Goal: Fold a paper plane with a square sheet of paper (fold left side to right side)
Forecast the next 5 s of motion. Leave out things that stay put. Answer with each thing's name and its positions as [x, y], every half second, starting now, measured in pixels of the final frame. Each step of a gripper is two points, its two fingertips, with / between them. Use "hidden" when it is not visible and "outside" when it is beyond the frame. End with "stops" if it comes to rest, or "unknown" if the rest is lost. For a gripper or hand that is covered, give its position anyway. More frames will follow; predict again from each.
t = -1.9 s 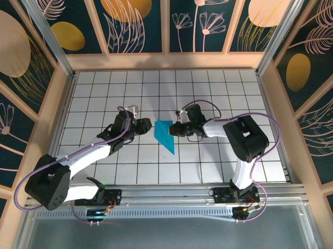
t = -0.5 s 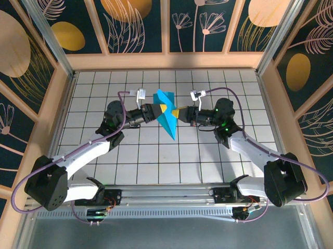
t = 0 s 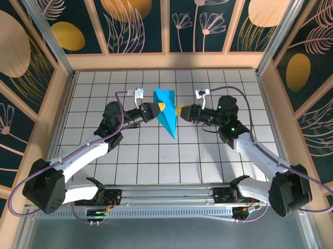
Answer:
blue folded paper: [166, 110] [166, 109] [168, 110] [169, 112] [172, 117] [177, 126] [179, 130] stops
robot's left gripper: [164, 104]/[164, 104] [164, 104]/[164, 104] [165, 105]/[166, 105] [159, 104]/[162, 104] [124, 107]/[130, 105] [112, 112]/[118, 109] [119, 114]/[126, 111] [143, 121]/[150, 118] [165, 125]/[171, 122] [170, 124]/[171, 124] [171, 124]/[171, 124]
robot's right gripper: [176, 110]/[178, 109] [175, 124]/[180, 123] [171, 119]/[173, 117] [174, 114]/[174, 114] [172, 114]/[172, 114] [180, 129]/[180, 129] [168, 136]/[177, 131] [185, 123]/[200, 123] [200, 123]/[212, 128] [201, 122]/[212, 127] [199, 123]/[209, 127]

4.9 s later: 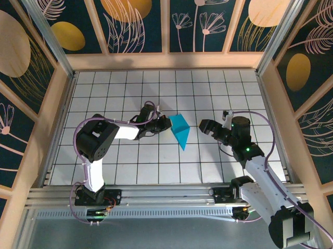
blue folded paper: [180, 130] [174, 132] [172, 132] [171, 133] [170, 137] [170, 139] [171, 139] [172, 139] stops
robot's left gripper: [171, 124]/[171, 124] [167, 125]/[167, 125] [164, 127]/[164, 127] [163, 127]/[163, 127] [162, 131]/[162, 131] [153, 132]/[157, 132] [159, 138]/[165, 141] [174, 146]/[181, 153] [170, 145]/[177, 152] [169, 145]/[174, 151] [171, 148]/[172, 148]
robot's right gripper: [200, 123]/[210, 128] [191, 127]/[199, 128] [178, 136]/[183, 134] [177, 131]/[179, 129] [176, 125]/[178, 124] [179, 127]/[179, 127] [181, 126]/[182, 126] [182, 129]/[182, 129] stops

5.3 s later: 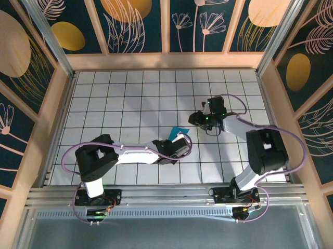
blue folded paper: [176, 141] [177, 140] [181, 137] stops
robot's left gripper: [173, 148]/[173, 148] [177, 147]/[178, 147] [181, 144]/[181, 144] [183, 143]/[183, 143] [182, 142]/[182, 142] [182, 142]/[182, 142] [181, 142]/[181, 142] [180, 143]/[181, 142] [177, 142]/[180, 140] [178, 139]/[181, 137] [178, 138]/[179, 138]
robot's right gripper: [189, 122]/[194, 124] [201, 124]/[209, 127] [197, 134]/[202, 136] [191, 134]/[196, 137] [188, 134]/[191, 137] [185, 132]/[189, 135] [183, 132]/[187, 135] stops

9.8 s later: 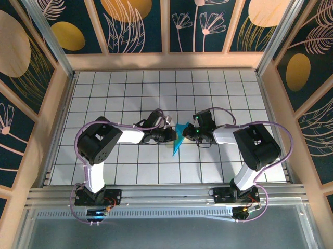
robot's left gripper: [175, 138]/[176, 137] [169, 130]/[171, 130] [180, 140]/[180, 140] [180, 142]/[180, 142] [179, 144]/[179, 144] [177, 147]/[177, 147] stops

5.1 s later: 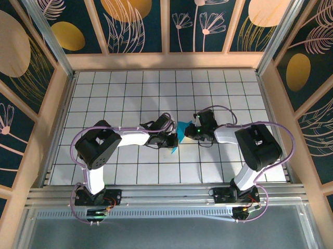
robot's right gripper: [186, 133]/[186, 133] [188, 129]/[188, 129] [195, 121]/[195, 121] [200, 114]/[200, 114] [183, 133]/[183, 133] [178, 134]/[178, 134] stops

